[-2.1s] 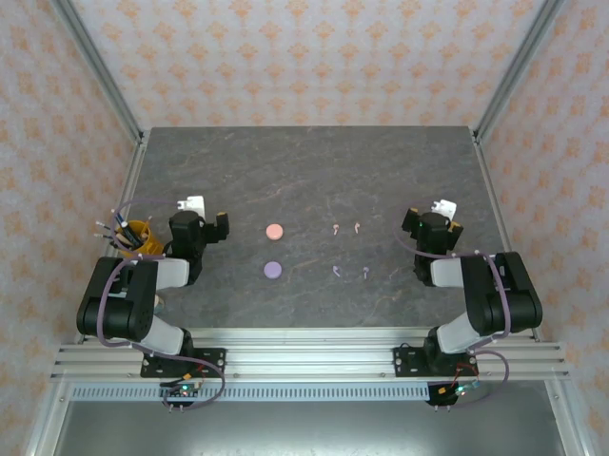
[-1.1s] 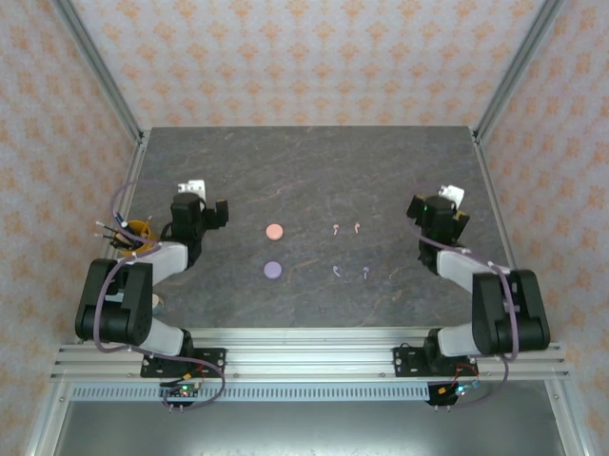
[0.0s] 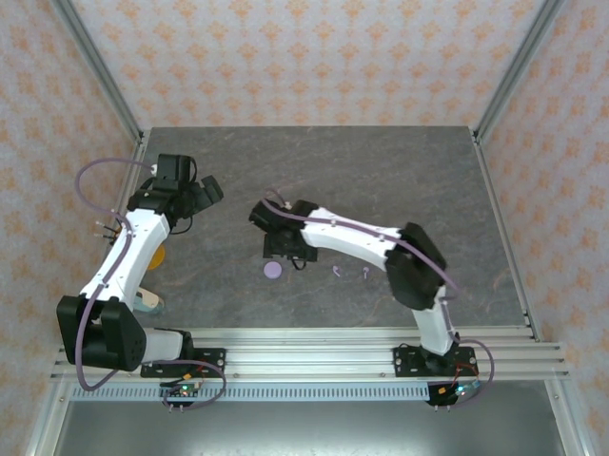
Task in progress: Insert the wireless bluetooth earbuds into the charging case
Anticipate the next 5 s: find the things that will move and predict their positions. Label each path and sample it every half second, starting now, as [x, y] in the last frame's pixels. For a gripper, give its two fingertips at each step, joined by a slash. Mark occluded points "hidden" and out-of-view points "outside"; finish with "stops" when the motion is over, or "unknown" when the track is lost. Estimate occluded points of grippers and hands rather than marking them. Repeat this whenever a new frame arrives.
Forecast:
purple charging case: [273, 270] [273, 270] [273, 270] [273, 270] [281, 268] [294, 264] [296, 263] [296, 264] [296, 263] [298, 255] [301, 242]
robot's left gripper: [180, 209]/[212, 192] [170, 205]/[201, 187] [169, 207]/[201, 188] [170, 211]/[201, 192] [174, 210]/[204, 192] [192, 229]/[219, 208] [197, 241]/[221, 217] [201, 244]/[226, 221] [203, 244]/[228, 222] [215, 254]/[240, 234] [244, 262]/[268, 248]
robot's right gripper: [276, 251]/[306, 253] [263, 267]/[291, 266] [262, 273]/[287, 271] [265, 272]/[286, 270] [274, 270]/[290, 270] [291, 264]/[308, 265] [291, 262]/[313, 265] [291, 262]/[311, 266] [293, 262]/[308, 265] [293, 252]/[307, 256] [298, 237]/[311, 244]

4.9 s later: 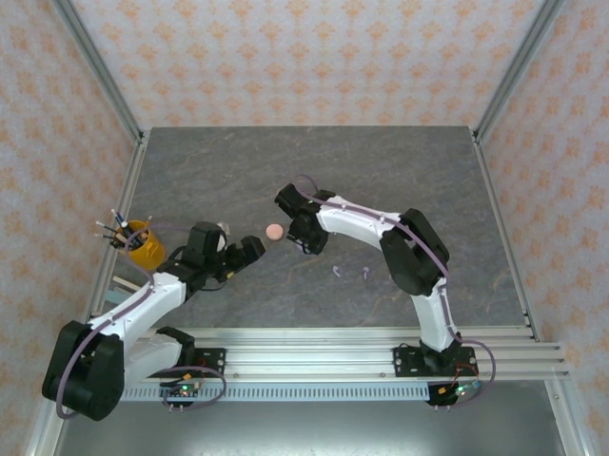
purple charging case: [302, 243] [300, 236] [299, 234] [298, 233] [296, 232] [296, 231] [295, 229] [296, 225] stops
robot's left gripper: [238, 265]/[262, 249] [261, 250]/[282, 240] [277, 244]/[293, 238] [285, 238]/[298, 233] [289, 237]/[300, 233] [291, 234]/[298, 231] [293, 233]/[297, 231] [294, 229]/[298, 228] [287, 217]/[291, 217] [292, 222]/[295, 222] [291, 226]/[295, 225]
robot's right gripper: [299, 240]/[312, 247] [297, 232]/[308, 241] [294, 229]/[305, 239] [292, 227]/[303, 239] [292, 229]/[301, 240] [289, 226]/[298, 238] [290, 225]/[299, 237] [300, 206]/[314, 227] [328, 202]/[347, 216] [303, 211]/[319, 218] [297, 217]/[312, 223]

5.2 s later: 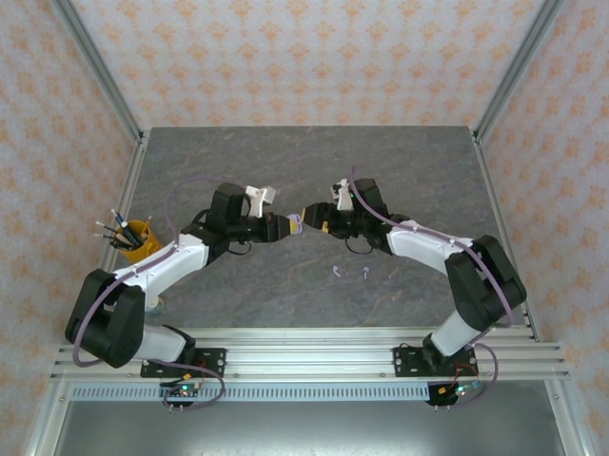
purple charging case: [294, 224] [296, 214] [297, 213] [295, 214] [296, 213] [299, 209] [301, 208] [301, 209] [304, 209] stops
robot's left gripper: [291, 227]/[294, 227] [292, 218]/[295, 218] [294, 217]/[297, 217] [293, 218]/[296, 218] [294, 218]/[297, 218] [299, 213]/[302, 212] [300, 211]/[303, 211] stops
robot's right gripper: [302, 218]/[316, 224] [314, 217]/[327, 224] [307, 217]/[318, 221] [303, 220]/[312, 223] [301, 215]/[310, 219] [306, 209]/[312, 212] stops

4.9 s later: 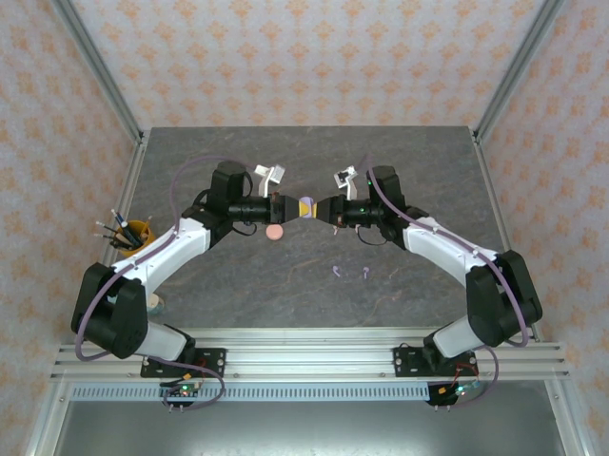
robot's left gripper: [305, 210]/[307, 210] [304, 211]/[309, 210] [287, 194]/[303, 194] [287, 207]/[302, 210] [295, 207]/[305, 209] [301, 215]/[310, 217] [302, 218]/[309, 219] stops
robot's right gripper: [310, 213]/[312, 214] [313, 213]/[313, 213] [322, 212]/[322, 212] [325, 208]/[326, 208] [317, 217]/[317, 216] [314, 212]/[314, 212] stops

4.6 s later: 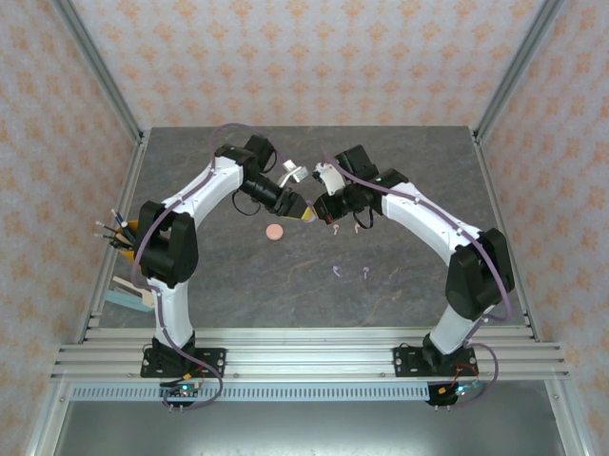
purple charging case: [308, 213] [309, 212] [310, 211] [304, 209] [290, 208] [279, 210] [279, 213] [285, 216] [285, 212] [283, 207] [280, 203]
robot's left gripper: [305, 218]/[310, 218] [305, 220]/[310, 220] [309, 220]/[311, 220] [304, 224]/[308, 224] [288, 213]/[293, 215] [273, 208]/[279, 211] [283, 214]/[289, 217] [286, 220]/[291, 225] [288, 218]/[293, 222] [286, 212]/[291, 216] [284, 207]/[289, 211]
robot's right gripper: [317, 211]/[317, 211] [317, 211]/[317, 211] [318, 211]/[318, 211] [335, 197]/[352, 192] [361, 225]/[380, 230] [366, 237]/[385, 246] [347, 262]/[368, 267] [343, 262]/[363, 267] [333, 235]/[353, 241] [338, 264]/[352, 266] [333, 268]/[346, 270]

